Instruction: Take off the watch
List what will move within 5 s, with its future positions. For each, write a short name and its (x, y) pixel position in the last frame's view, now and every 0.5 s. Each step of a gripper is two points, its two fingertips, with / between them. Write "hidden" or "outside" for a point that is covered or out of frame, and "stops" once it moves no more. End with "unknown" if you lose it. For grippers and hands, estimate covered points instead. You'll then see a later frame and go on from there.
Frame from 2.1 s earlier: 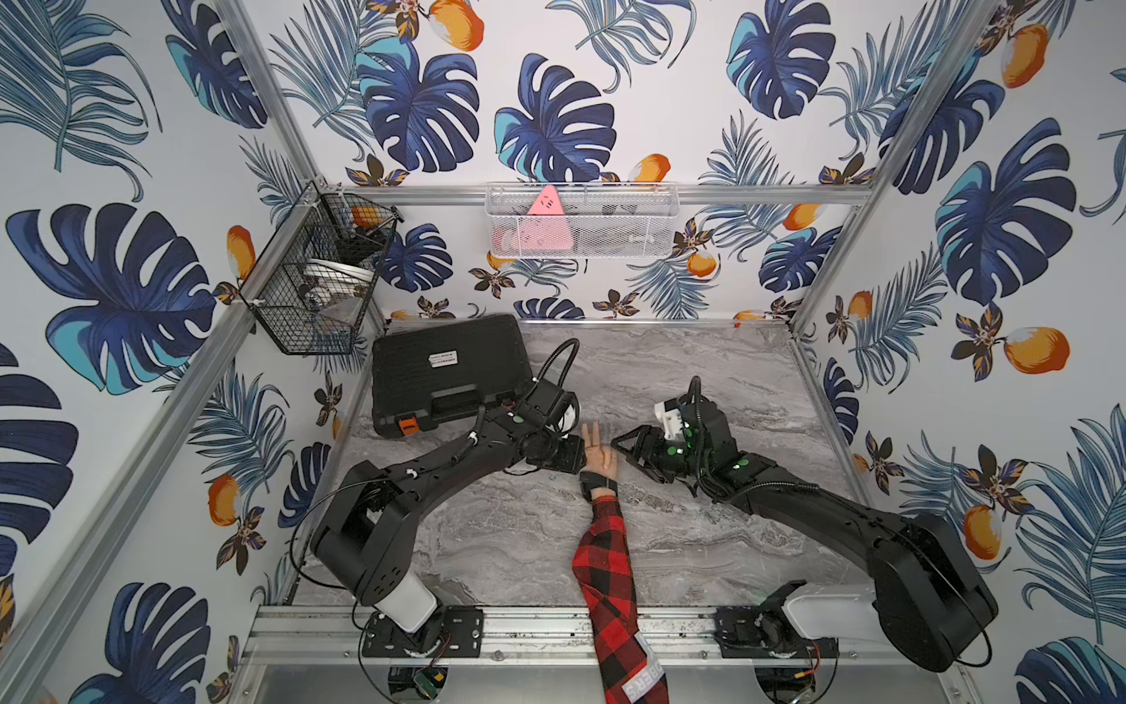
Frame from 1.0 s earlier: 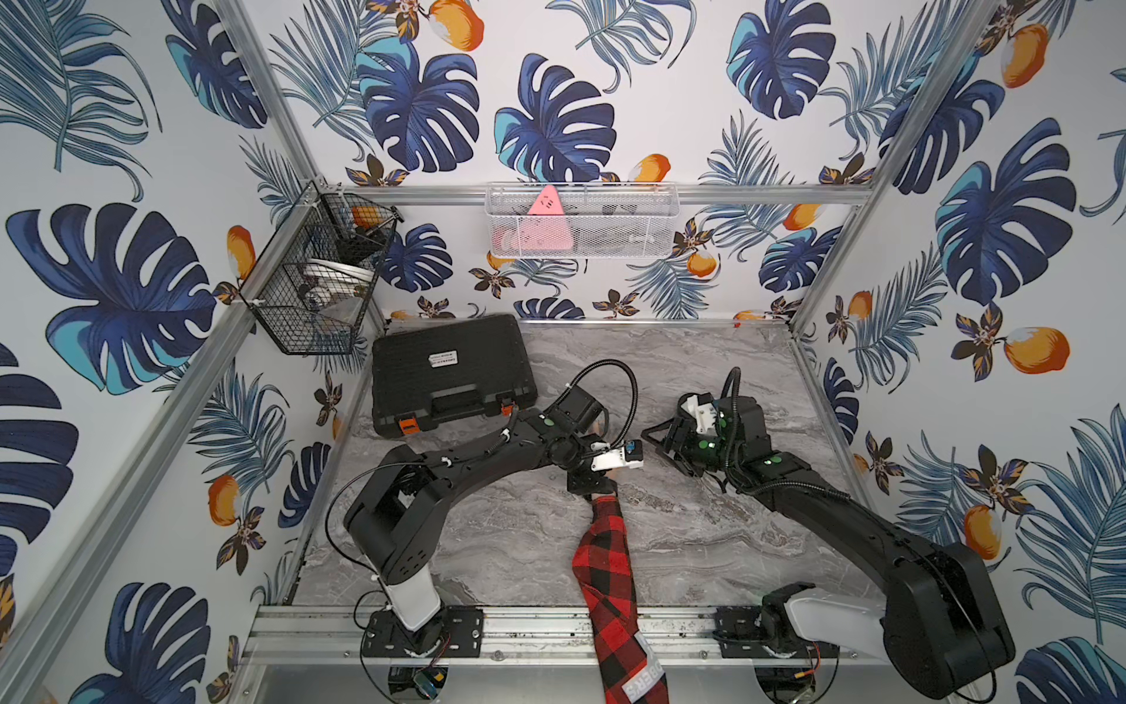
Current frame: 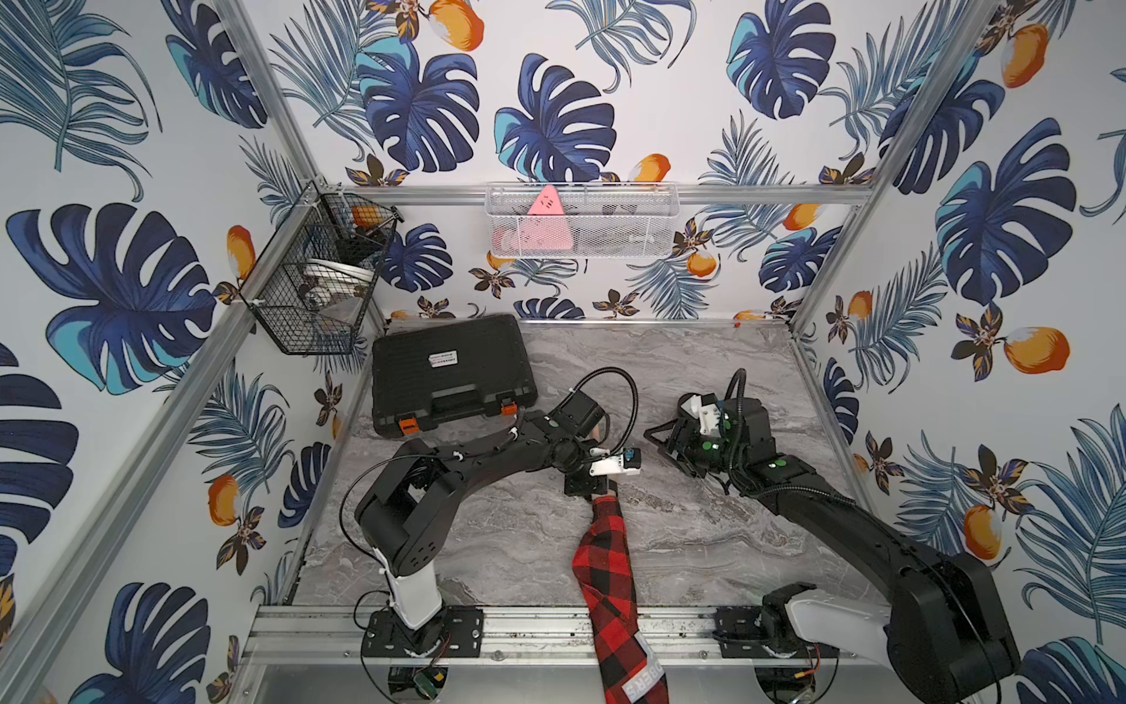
robot's right gripper: (645, 433)/(658, 449) (648, 439)/(663, 452) (650, 443)/(666, 454) (650, 456)/(666, 461) (620, 488)/(635, 478) (615, 489)/(627, 477) (605, 490)/(614, 479) (608, 482)/(614, 476) (607, 480)/(611, 476) (611, 474)/(612, 473) (620, 474)/(621, 474)

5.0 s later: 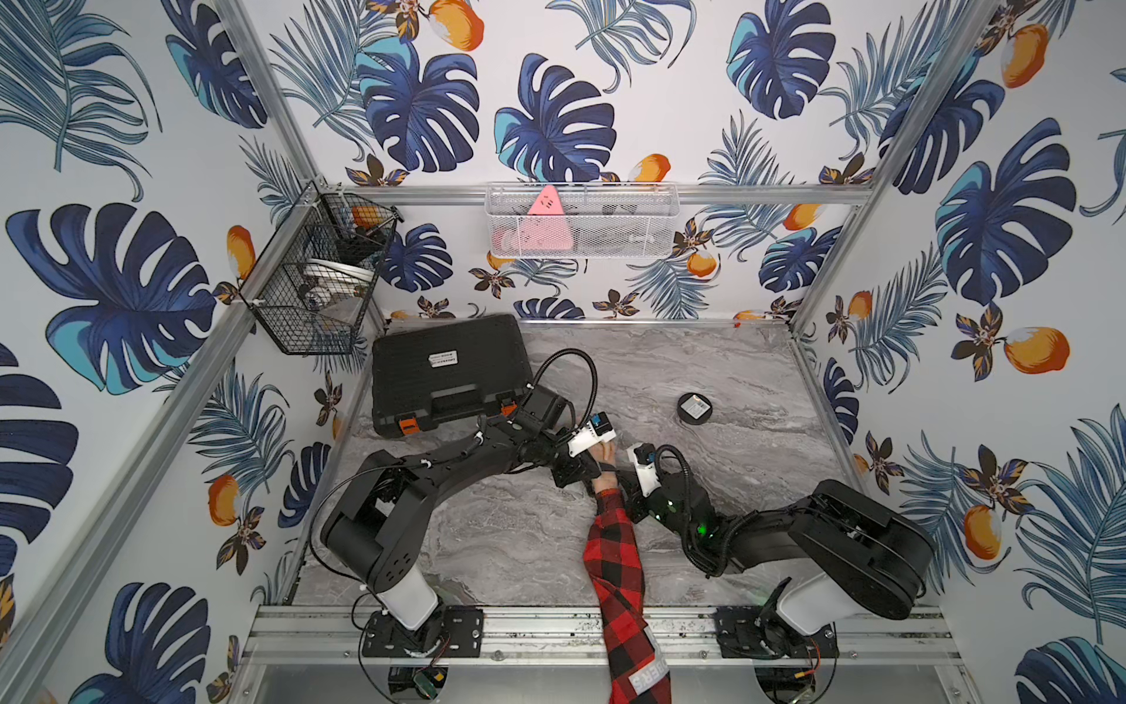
black wristwatch: (600, 472) (600, 472) (603, 472) (602, 472) (602, 472) (600, 470) (597, 474) (596, 478) (567, 464) (515, 450) (501, 448)
robot's left gripper: (594, 465)/(598, 474) (589, 467)/(593, 476) (581, 468)/(586, 476) (573, 449)/(589, 458) (575, 460)/(596, 462) (576, 476)/(583, 477) (587, 477)/(589, 477) (588, 477)/(590, 477) (543, 453)/(545, 452) (486, 446)/(488, 445) (475, 450)/(488, 446)
robot's right gripper: (620, 474)/(621, 474) (620, 474)/(620, 473) (631, 475)/(632, 474) (622, 469)/(638, 462) (617, 461)/(641, 455) (609, 476)/(635, 477) (591, 493)/(621, 494) (599, 501)/(614, 501) (611, 491)/(625, 492) (623, 487)/(637, 489) (614, 483)/(638, 486)

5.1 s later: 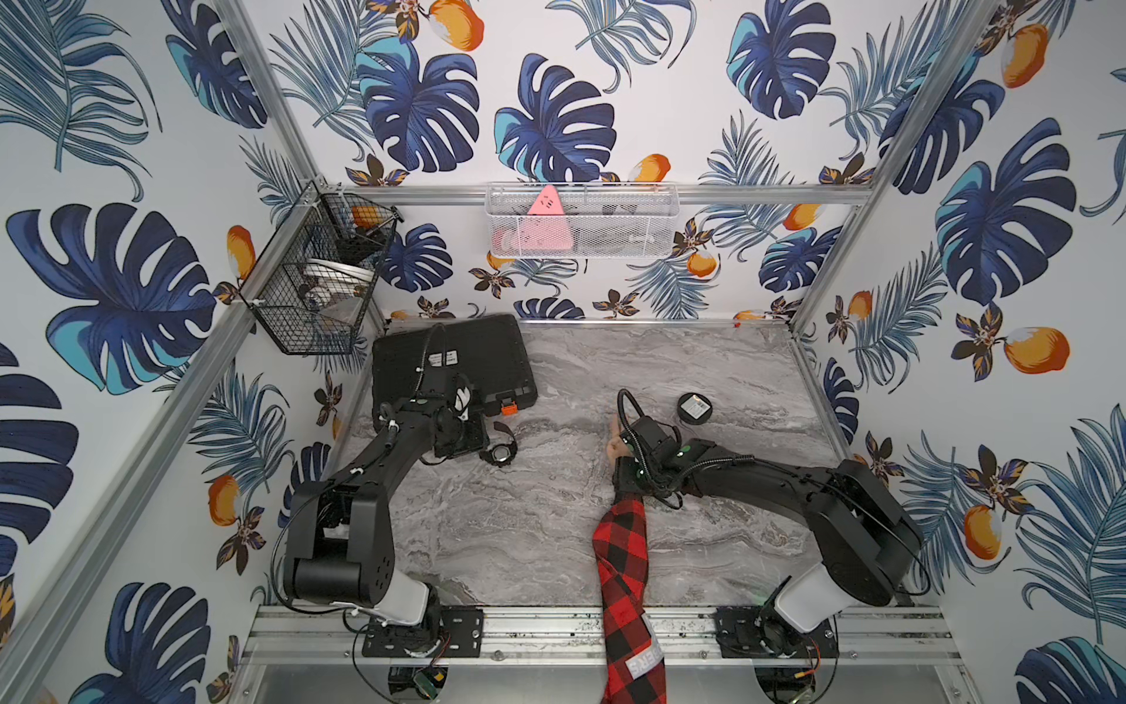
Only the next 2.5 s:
robot's left gripper: (472, 446)/(489, 442) (447, 413)/(490, 403) (430, 424)/(474, 417) (414, 444)/(457, 433) (426, 434)/(468, 428) (439, 421)/(482, 419)
robot's right gripper: (614, 479)/(640, 483) (649, 421)/(690, 432) (715, 419)/(760, 427) (739, 434)/(783, 449) (732, 413)/(773, 426) (732, 415)/(772, 427)

